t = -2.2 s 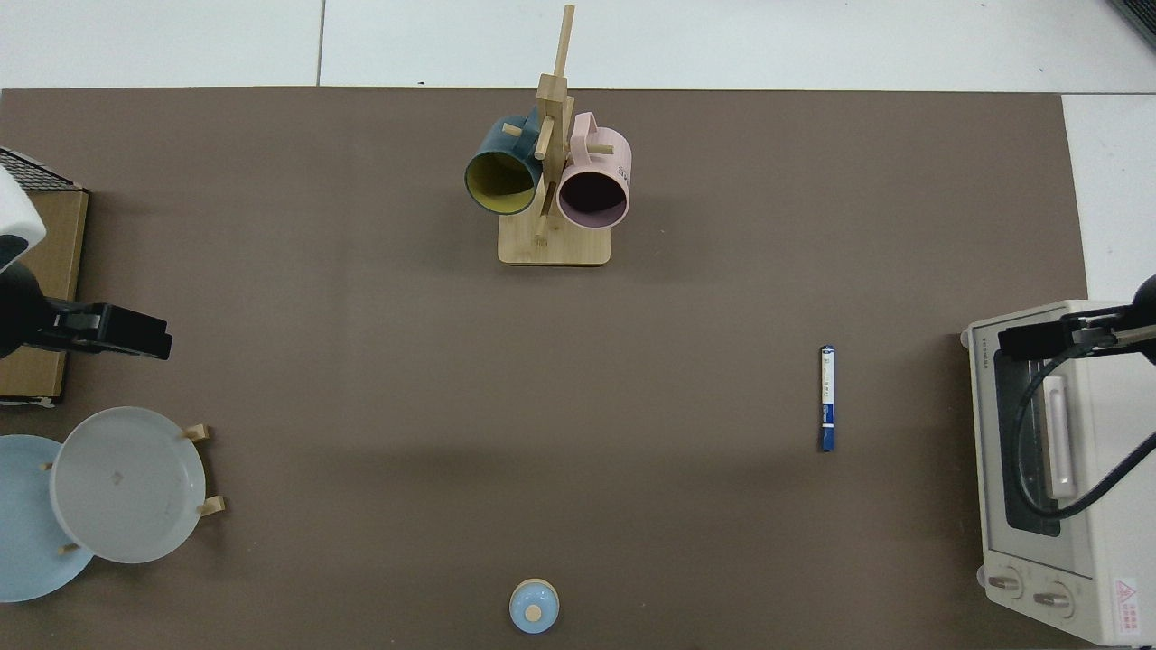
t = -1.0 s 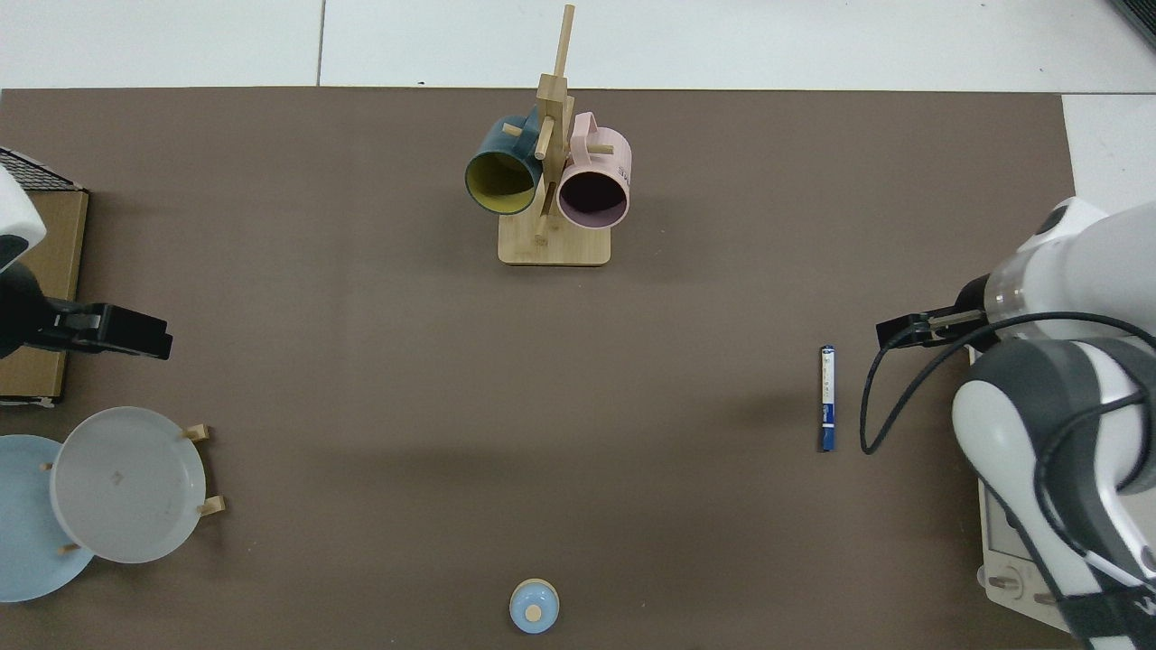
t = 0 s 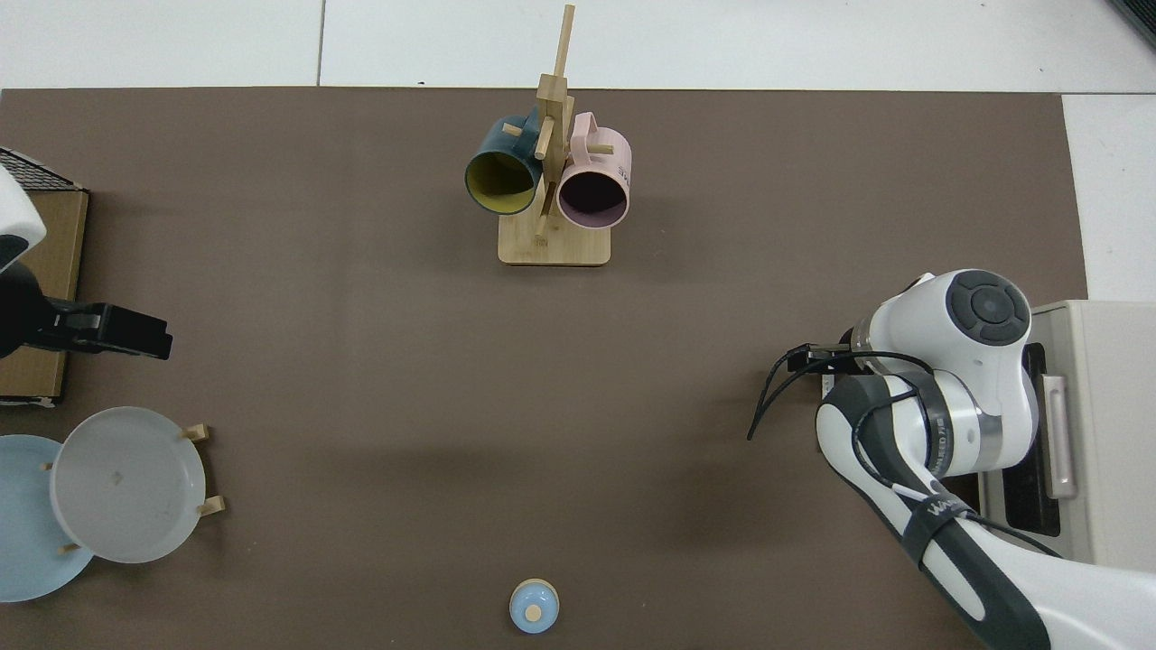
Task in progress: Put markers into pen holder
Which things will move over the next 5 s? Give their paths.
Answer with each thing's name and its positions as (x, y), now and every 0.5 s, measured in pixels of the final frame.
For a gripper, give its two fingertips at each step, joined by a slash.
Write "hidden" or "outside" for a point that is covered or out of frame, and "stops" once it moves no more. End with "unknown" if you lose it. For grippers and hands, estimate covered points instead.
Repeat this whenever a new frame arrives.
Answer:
blue and white marker: (827, 399) (827, 399) (827, 399) (827, 399) (827, 399) (785, 367) (670, 337) (526, 311) (446, 312) (445, 314) hidden
robot's left gripper: (147, 344)/(46, 337) (147, 344)/(46, 337) (147, 344)/(46, 337) (147, 344)/(47, 337) (155, 345)/(55, 336) (164, 354)/(63, 345) (167, 363)/(66, 353) (167, 376)/(74, 339) (217, 404)/(146, 314) (273, 431)/(232, 327) (341, 413)/(302, 318)
robot's right gripper: (853, 373)/(790, 370) (832, 373)/(807, 371) (837, 373)/(812, 371) (842, 375)/(806, 371) (827, 373)/(816, 372) (794, 344)/(784, 339) (704, 343)/(697, 330) (546, 310)/(546, 295) (473, 329)/(474, 313) stops

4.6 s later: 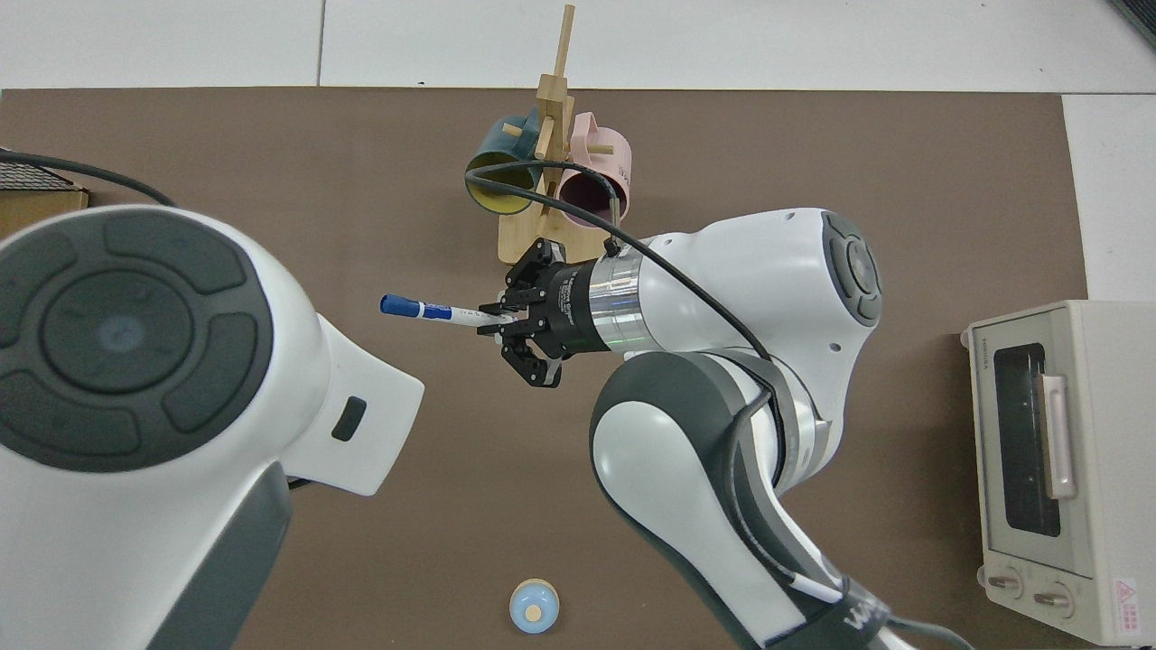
blue and white marker: (446, 314) hidden hidden hidden hidden hidden hidden hidden hidden hidden (69, 307)
robot's left gripper: (282, 433)/(244, 328) (355, 412)/(315, 318) (407, 397)/(363, 303) (425, 373)/(388, 299) (418, 348)/(407, 326) (420, 347)/(409, 325) (420, 351)/(411, 333) (414, 365)/(406, 348) (387, 391)/(378, 374) (243, 382)/(229, 369) (2, 378)/outside
robot's right gripper: (475, 329)/(476, 314) (474, 335)/(473, 319) (476, 337)/(475, 320) (476, 337)/(475, 320) (479, 340)/(477, 324) (488, 374)/(477, 319) (504, 401)/(482, 308) (507, 407)/(484, 315) (650, 407)/(592, 342) (804, 374)/(725, 343) (951, 326)/(864, 319)

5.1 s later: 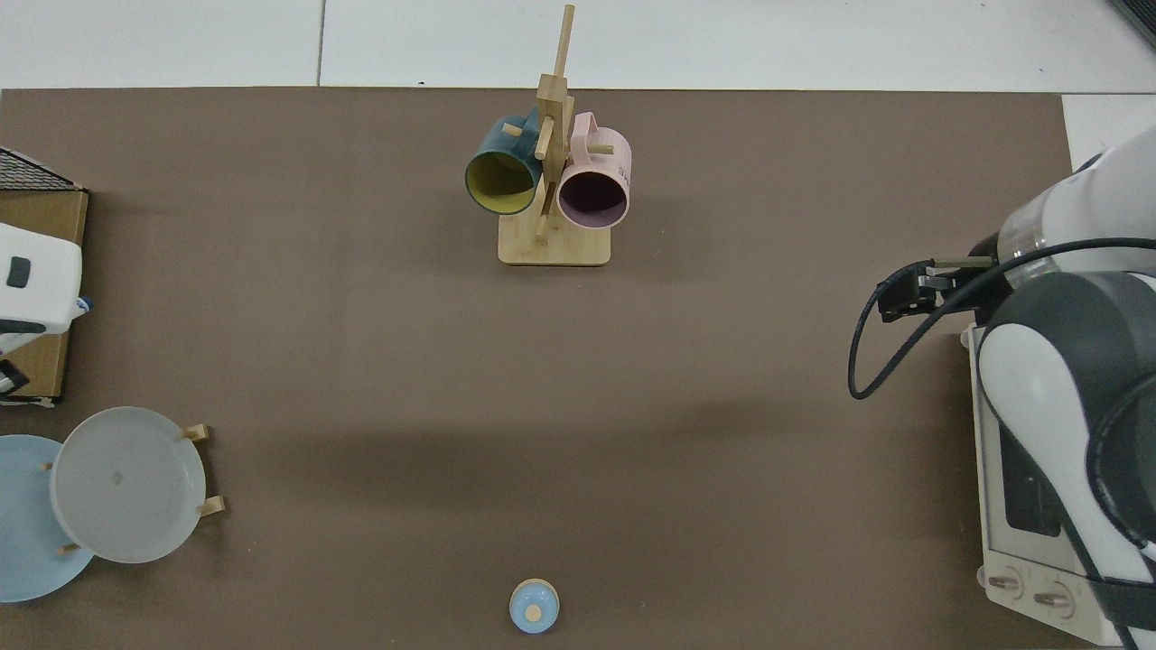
robot's left gripper: outside outside outside outside outside outside outside outside outside outside (131, 372)/(34, 354)
robot's right gripper: (965, 321)/(877, 316) (1020, 278)/(924, 279) (1011, 308)/(920, 306) stops

